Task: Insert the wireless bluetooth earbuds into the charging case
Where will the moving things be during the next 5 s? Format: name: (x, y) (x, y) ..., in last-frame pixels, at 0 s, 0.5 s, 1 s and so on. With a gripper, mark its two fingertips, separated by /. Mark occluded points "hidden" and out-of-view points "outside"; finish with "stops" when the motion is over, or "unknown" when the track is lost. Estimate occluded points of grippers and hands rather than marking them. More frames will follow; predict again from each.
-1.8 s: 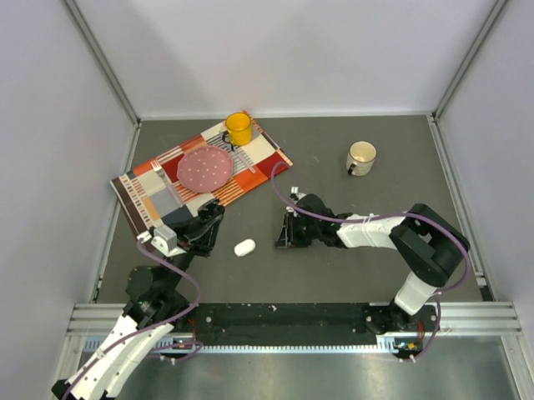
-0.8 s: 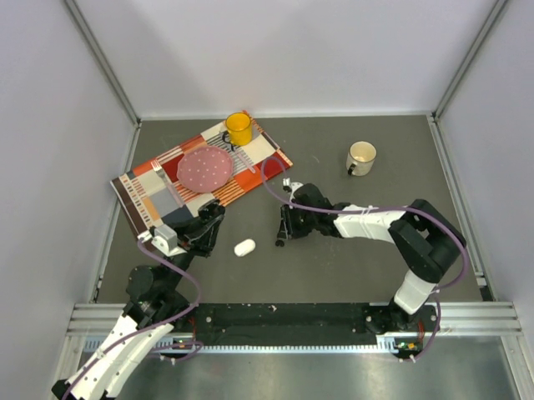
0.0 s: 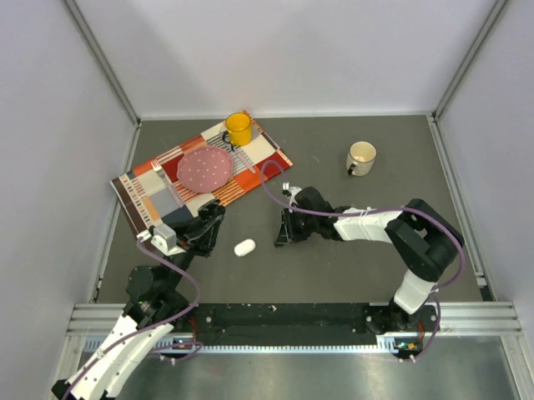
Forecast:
black charging case: (212, 209) (212, 210) (213, 210) (214, 210) (214, 209) (214, 205) (209, 199) (209, 195) stops
black earbud: (279, 244) (278, 246) (277, 247) (278, 239) (268, 199) (246, 190) (225, 198) hidden hidden hidden hidden
robot's left gripper: (215, 210)/(221, 214) (215, 210)/(222, 214) (216, 210)/(222, 214) (218, 212)/(224, 216) (219, 210)/(226, 214) (214, 201)/(222, 206) (210, 195)/(219, 200) (210, 191)/(219, 195) stops
robot's right gripper: (278, 241)/(281, 240) (278, 241)/(279, 241) (277, 246)/(278, 245) (280, 239)/(280, 239) (269, 193)/(269, 193) (248, 187)/(248, 187) (229, 196)/(229, 196) (220, 196)/(220, 196) (212, 199)/(212, 199) stops

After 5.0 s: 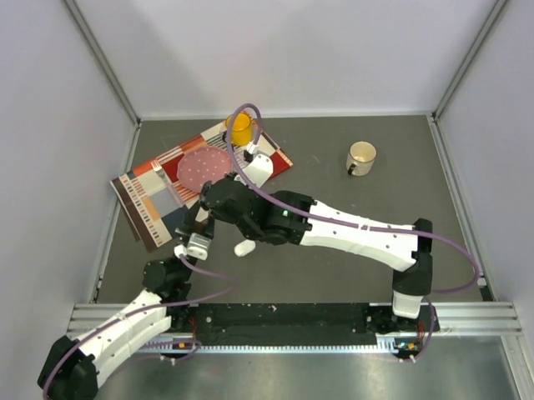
black charging case: (207, 194) hidden (207, 194) (208, 195) (226, 211) (242, 219) (250, 219) (251, 217) (253, 218) (253, 216) (253, 202)
robot's left gripper: (208, 190)/(217, 194) (208, 191)/(216, 194) (208, 191)/(216, 194) (208, 191)/(217, 195) (218, 200)/(226, 205) (249, 220)/(254, 228) (254, 216)/(257, 224) (257, 215)/(260, 224) (260, 217)/(262, 226) (257, 213)/(260, 221) (251, 202)/(256, 208)
robot's right gripper: (212, 200)/(212, 200) (208, 200)/(212, 201) (210, 199)/(218, 202) (220, 193)/(230, 196) (236, 193)/(250, 190) (251, 180)/(267, 171) (251, 196)/(270, 181) (253, 201)/(268, 188) (249, 202)/(265, 191) (251, 204)/(270, 195) (286, 188)/(310, 189)

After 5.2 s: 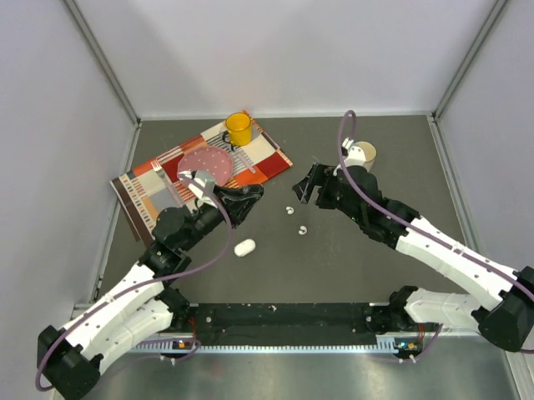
black charging case: (253, 191) (266, 194) (277, 189) (281, 189) (279, 194) (278, 198) stops
robot's left gripper: (253, 190)/(259, 194) (267, 198)/(272, 199) (279, 192)/(283, 190) (281, 190)/(285, 187) (281, 192)/(285, 188) (280, 199)/(284, 195) (274, 200)/(281, 195) (262, 197)/(270, 192) (232, 193)/(243, 190) (188, 222)/(213, 212) (185, 232)/(210, 222)
robot's right gripper: (295, 186)/(319, 189) (310, 190)/(336, 188) (312, 200)/(339, 196) (315, 205)/(342, 199) (314, 205)/(341, 198) (314, 208)/(341, 201) (313, 210)/(340, 203) (312, 210)/(339, 204) (306, 218)/(332, 208) (289, 246)/(300, 220) (259, 254)/(257, 227)

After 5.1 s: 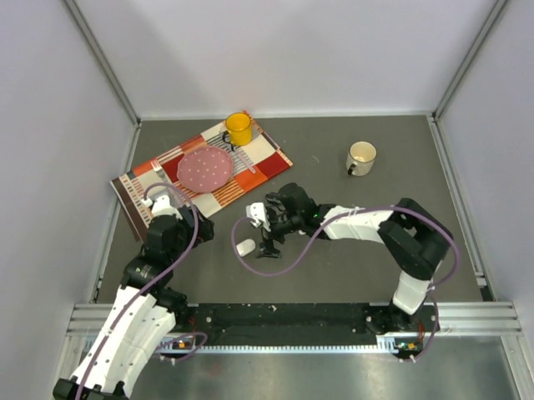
white charging case: (244, 248) (248, 249) (253, 252) (256, 232) (260, 218) (267, 223) (266, 223) (262, 223) (258, 223) (257, 223) (260, 219)
robot's left gripper: (185, 232)/(211, 222) (185, 231)/(210, 222) (185, 231)/(210, 222) (189, 233)/(213, 224) (201, 224)/(219, 218) (202, 225)/(221, 219) (215, 226)/(230, 220) (239, 223)/(247, 218) (250, 221)/(257, 219) (257, 220)/(260, 219) (258, 215)/(262, 216)
robot's right gripper: (255, 256)/(251, 229) (247, 262)/(243, 241) (251, 256)/(251, 246) (256, 236)/(258, 225) (261, 219)/(266, 209) (266, 228)/(271, 218) (270, 242)/(280, 238) (258, 229)/(267, 225) (255, 231)/(264, 226) (256, 231)/(265, 226) (249, 238)/(271, 219)

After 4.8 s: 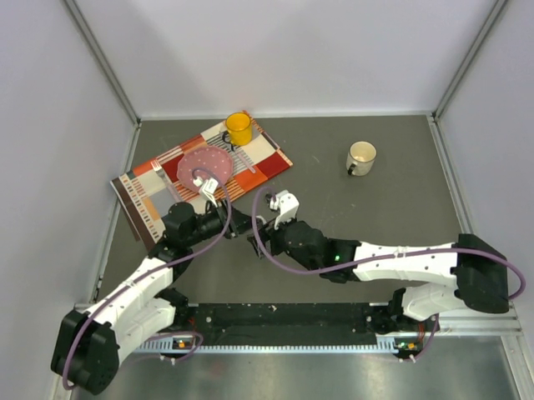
white charging case: (258, 223) (263, 215) (264, 216) (267, 221) (267, 221) (267, 221) (272, 213) (281, 198) (285, 190) stops
robot's left gripper: (258, 220)/(261, 220) (259, 202)/(262, 205) (265, 205)/(266, 209) (269, 210)/(269, 214) (270, 209)/(270, 213) (269, 202)/(271, 210) (252, 192)/(260, 203) (257, 192)/(261, 202) (268, 192)/(271, 203) (273, 188)/(275, 199) (277, 191)/(277, 195)
robot's right gripper: (250, 235)/(269, 223) (278, 210)/(291, 198) (279, 229)/(282, 221) (271, 223)/(274, 216) (267, 220)/(268, 218) (267, 221)/(268, 220) (274, 213)/(275, 212) (286, 192)/(287, 190) (286, 191)/(286, 189) (282, 192)/(282, 190) (281, 192)/(281, 190)

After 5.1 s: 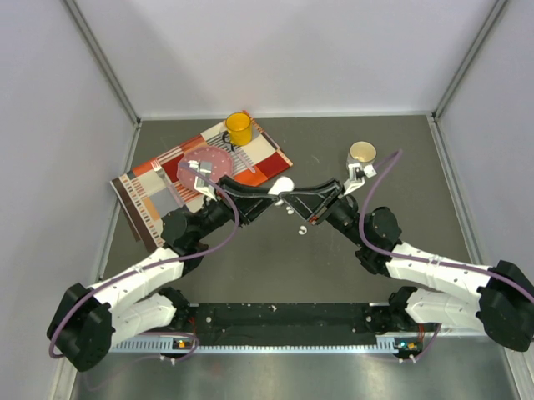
white charging case: (281, 190) (280, 193) (274, 199) (272, 202) (273, 202) (274, 203) (274, 204) (276, 204) (274, 200) (272, 200) (270, 202)
robot's left gripper: (277, 191)/(277, 195) (275, 196)/(277, 200) (268, 197)/(271, 202) (267, 200)/(270, 205) (270, 200)/(273, 205) (270, 201)/(274, 207) (265, 193)/(275, 206) (254, 200)/(265, 216) (261, 197)/(270, 213) (265, 195)/(273, 211) (270, 194)/(278, 208)
robot's right gripper: (281, 192)/(282, 190) (283, 196)/(290, 186) (280, 188)/(296, 192) (274, 193)/(287, 203) (273, 194)/(281, 201) (275, 196)/(279, 201) (275, 197)/(280, 203) (277, 195)/(281, 201) (276, 192)/(278, 198) (273, 191)/(275, 197) (273, 195)/(274, 201)

